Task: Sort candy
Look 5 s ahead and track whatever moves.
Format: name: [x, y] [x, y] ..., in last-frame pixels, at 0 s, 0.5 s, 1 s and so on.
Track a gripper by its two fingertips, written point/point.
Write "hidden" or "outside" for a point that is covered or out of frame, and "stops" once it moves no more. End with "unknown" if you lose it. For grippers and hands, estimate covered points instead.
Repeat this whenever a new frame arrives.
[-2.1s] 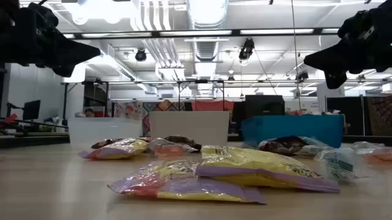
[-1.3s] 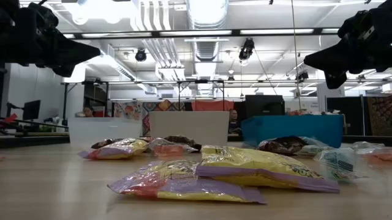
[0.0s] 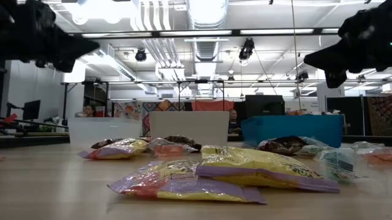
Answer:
green candy in clear wrapper: [364, 149] [364, 149] [364, 149] [364, 149] [364, 149] [364, 149] [364, 149] [364, 149] [365, 147] [353, 126] [279, 79]
robot's left gripper: [99, 42]/[99, 42] [94, 18]/[94, 18] [104, 36]/[104, 36] [112, 18]/[112, 18] [147, 18]/[147, 18] [137, 35]/[137, 35] [134, 30]/[134, 30] [134, 30]/[134, 30] [135, 29]/[135, 29] [135, 29]/[135, 29] [137, 25]/[137, 25]
robot's right gripper: [304, 66]/[303, 67] [303, 63]/[303, 64] [344, 73]/[344, 74] [331, 58]/[331, 60] [319, 68]/[319, 69] [340, 81]/[341, 82] [367, 82]/[371, 88] outside/[366, 126] [387, 156]/[359, 151] [366, 138]/[365, 138] [260, 68]/[260, 68]

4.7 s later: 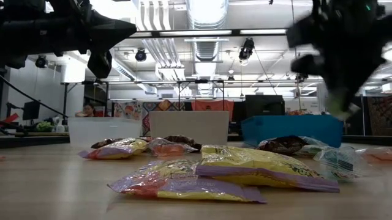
green candy in clear wrapper: [341, 106] [238, 61] [265, 101] hidden hidden hidden hidden hidden hidden hidden hidden
yellow and purple candy packet: [116, 149] [116, 149] [116, 149] [116, 149] [116, 149] [116, 149] [119, 149] [123, 149] [117, 110] [110, 102] [104, 103]
robot's left gripper: [136, 28]/[136, 28] [137, 25]/[137, 25] [137, 26]/[137, 26] [137, 27]/[137, 27] [141, 36]/[141, 36] [109, 81]/[108, 80] [122, 145]/[109, 152] [120, 164]/[115, 171] [113, 113]/[113, 113] [122, 49]/[122, 49] [109, 100]/[109, 100]
robot's right gripper: [335, 108]/[335, 108] [240, 69]/[240, 69] [267, 104]/[268, 104] [268, 108]/[271, 107] [260, 86]/[264, 89] [265, 54]/[267, 61] [271, 50]/[272, 58] [271, 51]/[272, 59] [272, 51]/[272, 59] [275, 65]/[276, 72] [280, 75]/[281, 80]

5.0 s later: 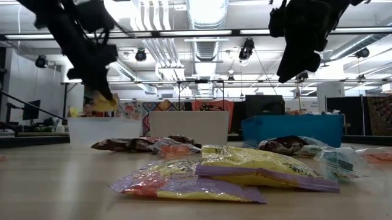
brown candy packet: [283, 145] [283, 145] [283, 145] [283, 145] [283, 145] [278, 139] [267, 121] [255, 104] hidden hidden hidden
robot's left gripper: [109, 100]/[109, 100] [110, 106]/[111, 106] [113, 104]/[117, 103] [130, 77]/[132, 72] [125, 61]/[126, 55] [127, 60]/[128, 53] [127, 60]/[128, 54] [127, 60]/[128, 53] [123, 60]/[123, 52] [120, 69]/[120, 62] [112, 113]/[111, 111]
robot's right gripper: [280, 75]/[281, 80] [278, 74]/[279, 79] [285, 68]/[285, 75] [305, 57]/[298, 64] [303, 98]/[291, 100] [289, 136]/[279, 131] [287, 141]/[286, 141] [252, 96]/[252, 96] [198, 64]/[198, 64] [201, 82]/[201, 82] [212, 64]/[212, 65]

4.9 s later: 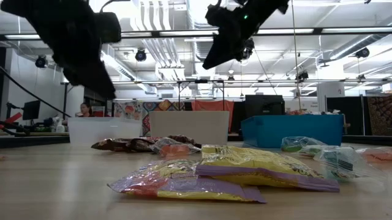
brown candy packet: [118, 145] [118, 145] [118, 145] [120, 144] [122, 144] [136, 112] [159, 58] [182, 92] hidden hidden hidden
robot's left gripper: [113, 101]/[112, 96] [114, 132]/[114, 134] [113, 134]/[114, 137] [112, 138]/[113, 140] [113, 154]/[114, 158] [108, 139]/[107, 139] [153, 68]/[153, 68] [172, 101]/[172, 101] [168, 113]/[168, 113] [167, 104]/[168, 105] [171, 59]/[171, 57]
robot's right gripper: [206, 67]/[207, 68] [224, 50]/[224, 52] [228, 44]/[228, 46] [233, 45]/[233, 47] [237, 42]/[236, 44] [241, 39]/[240, 41] [263, 36]/[261, 38] [273, 50]/[271, 51] [272, 50]/[270, 51] [292, 62]/[292, 64] [347, 87]/[344, 89]

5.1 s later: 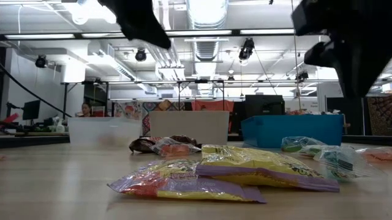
yellow-green candy in clear wrapper: [317, 151] [316, 150] [311, 138] [281, 72] [249, 55] hidden hidden hidden hidden hidden hidden
robot's left gripper: [169, 46]/[169, 43] [159, 28]/[158, 24] [159, 29]/[159, 26] [157, 31]/[158, 27] [157, 31]/[158, 28] [141, 42]/[140, 36] [64, 40]/[62, 28] outside outside outside outside
robot's right gripper: [360, 96]/[352, 98] [339, 139]/[321, 136] [321, 153]/[319, 152] [283, 69]/[283, 69] [261, 75]/[261, 75] [286, 108]/[289, 108] [279, 96]/[284, 96] [278, 84]/[281, 88] [273, 78]/[275, 82] stops

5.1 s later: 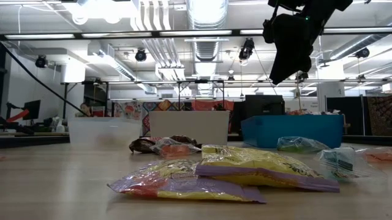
brown candy packet: hidden hidden [32, 32] [165, 63] [174, 73] [183, 84] [187, 94] [184, 101] [184, 105] hidden hidden
robot's left gripper: outside outside [45, 39]/[45, 36] [170, 66]/[170, 66] [183, 77]/[184, 77] [193, 82]/[193, 82] [190, 94]/[190, 94] [186, 101]/[186, 101] [181, 106]/[184, 105] [176, 104]/[180, 102] [173, 82]/[174, 77]
robot's right gripper: [272, 78]/[275, 82] [274, 81]/[277, 85] [270, 77]/[271, 81] [256, 59]/[255, 64] [252, 59]/[251, 62] [250, 58]/[250, 62] [247, 55]/[247, 59] [247, 58]/[249, 62] [247, 58]/[249, 62] [247, 57]/[249, 62] [283, 72]/[287, 80]

